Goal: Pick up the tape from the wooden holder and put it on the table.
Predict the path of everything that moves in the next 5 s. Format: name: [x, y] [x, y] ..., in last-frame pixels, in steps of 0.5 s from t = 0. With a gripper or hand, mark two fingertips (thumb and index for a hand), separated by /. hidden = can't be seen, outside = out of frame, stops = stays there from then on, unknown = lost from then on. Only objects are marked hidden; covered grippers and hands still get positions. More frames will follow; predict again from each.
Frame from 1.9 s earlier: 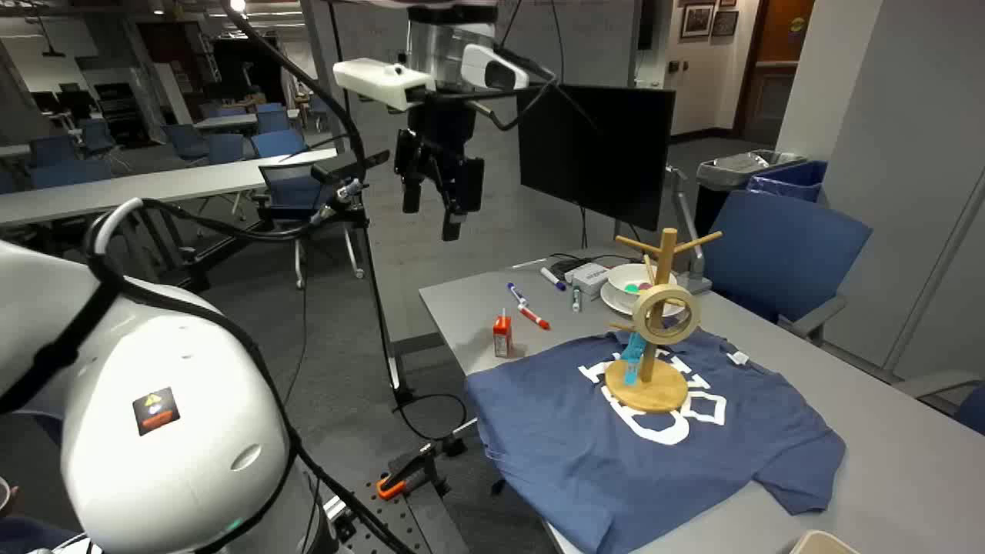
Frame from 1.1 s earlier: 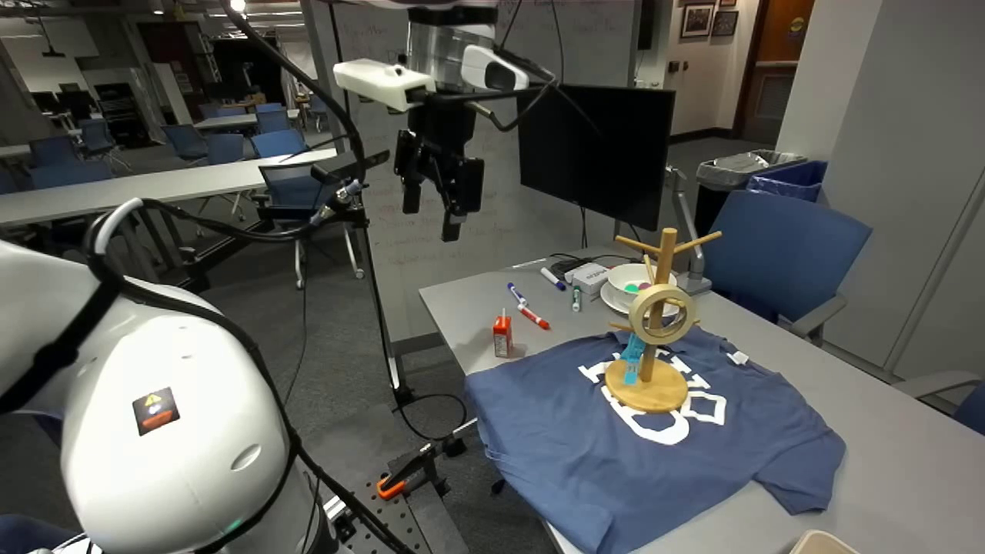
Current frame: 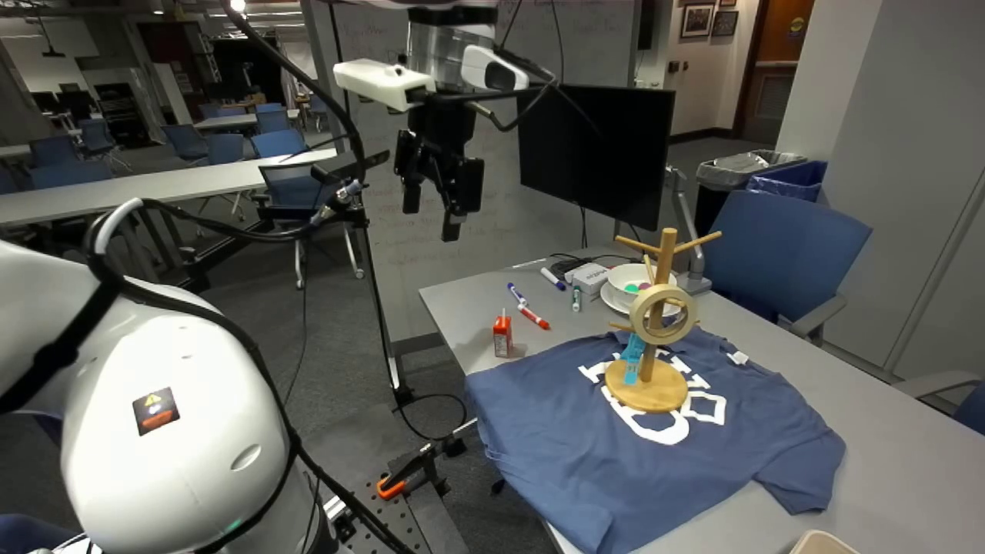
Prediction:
human hand: outside outside [26, 411]/[18, 437] [31, 419]/[31, 439] [37, 429]/[46, 442] outside [42, 434]/[43, 454] [38, 452]/[45, 462] [37, 466]/[49, 469] [36, 457]/[51, 462] [43, 455]/[57, 465]
gripper: [451, 239]/[415, 214] [451, 240]/[415, 215] [478, 249]/[442, 224] [523, 267]/[487, 246] [566, 271]/[530, 255] [573, 279]/[538, 264] [577, 292]/[543, 275] [607, 311]/[572, 289] [640, 317]/[605, 295] [650, 322]/[619, 299] [647, 320]/[620, 299]

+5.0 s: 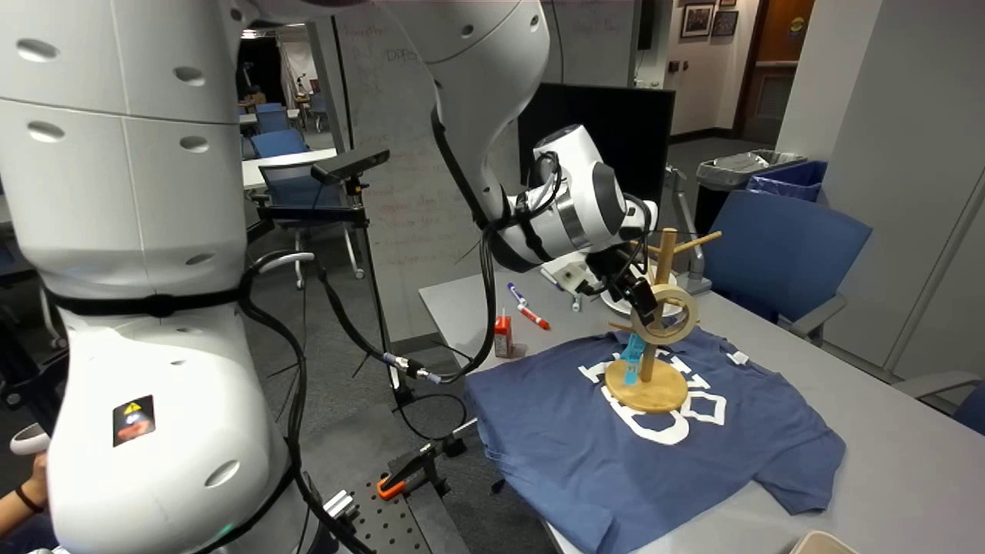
beige masking tape roll: [665, 314] [666, 314] [667, 314] [670, 311] [684, 319] [691, 345] [682, 393] [669, 436] [665, 451] [659, 456] [643, 458]
human hand: [43, 455]/[57, 465] [43, 445]/[53, 461] [43, 435]/[49, 457] outside outside outside [40, 516]/[38, 536] [41, 525]/[51, 538] [36, 526]/[52, 537] [39, 521]/[54, 534] [43, 517]/[54, 530]
gripper: [647, 320]/[620, 299] [646, 322]/[633, 312] [646, 322]/[637, 315] [650, 320]/[641, 313] [658, 323]/[648, 316] [668, 353]/[660, 345] [654, 395]/[646, 386] [641, 440]/[633, 431] [638, 452]/[630, 443] [639, 449]/[629, 438] [645, 444]/[622, 419]

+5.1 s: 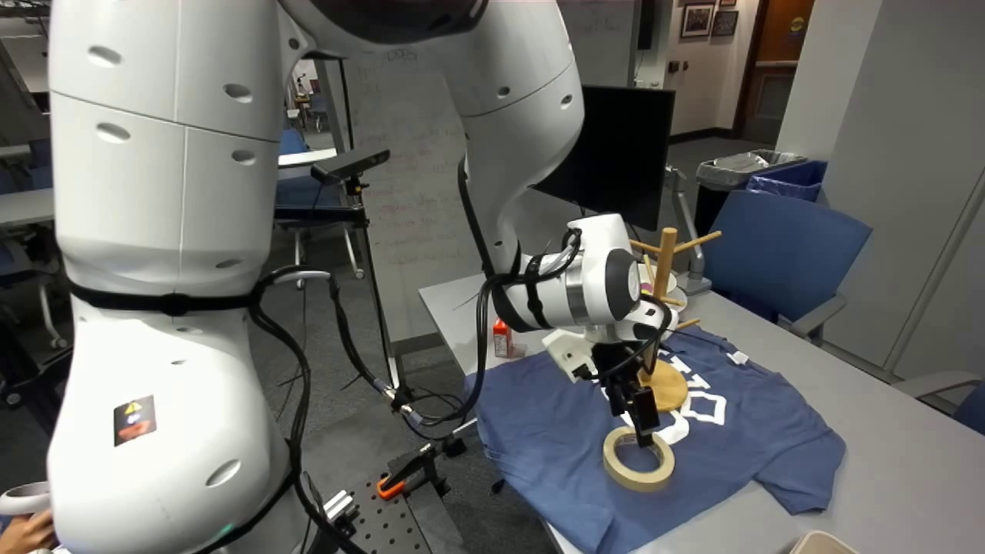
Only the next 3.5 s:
human hand: [45, 516]/[54, 529] [48, 466]/[39, 499] outside outside outside outside outside outside
gripper: [645, 443]/[620, 415] [641, 423]/[615, 397] [626, 375]/[599, 354] [604, 342]/[577, 324] [590, 324]/[562, 308] [580, 317]/[553, 302] stops

